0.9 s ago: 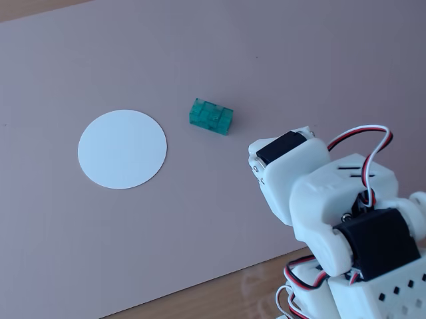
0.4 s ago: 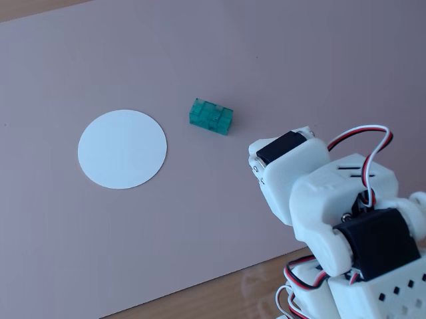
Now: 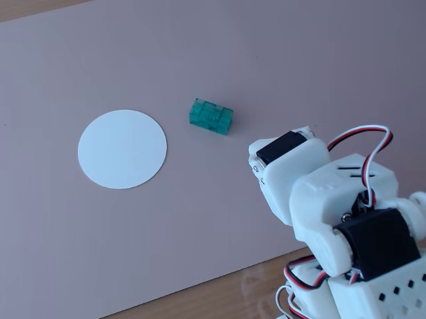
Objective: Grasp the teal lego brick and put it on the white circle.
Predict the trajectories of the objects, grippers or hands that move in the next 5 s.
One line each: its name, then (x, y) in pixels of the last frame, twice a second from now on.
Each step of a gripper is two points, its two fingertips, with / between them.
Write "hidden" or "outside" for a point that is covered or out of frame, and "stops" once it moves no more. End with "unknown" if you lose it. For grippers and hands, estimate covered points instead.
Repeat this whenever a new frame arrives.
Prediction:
teal lego brick: (211, 116) (211, 116) (211, 116) (211, 116) (211, 116) (211, 116) (210, 113) (207, 95) (178, 77) (137, 78) (134, 109)
gripper: (257, 156)/(257, 156) (257, 156)/(257, 156) (257, 156)/(257, 156) (242, 138)/(242, 138) (225, 87)/(225, 87) (212, 109)/(213, 80) (212, 135)/(213, 110) (215, 128)/(215, 117) (191, 75)/(189, 61) (127, 92)/(119, 79) (126, 133)/(117, 125)

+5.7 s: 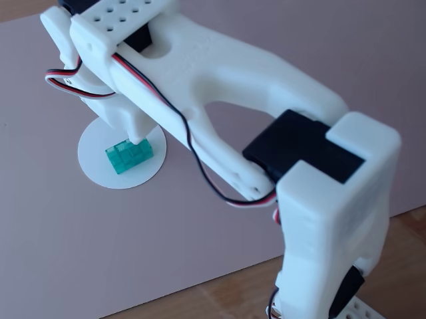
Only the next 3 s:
gripper: (134, 139)/(111, 115) (142, 62)/(142, 62) (234, 80)/(234, 80) (259, 124)/(259, 124) (270, 154)/(270, 154) stops

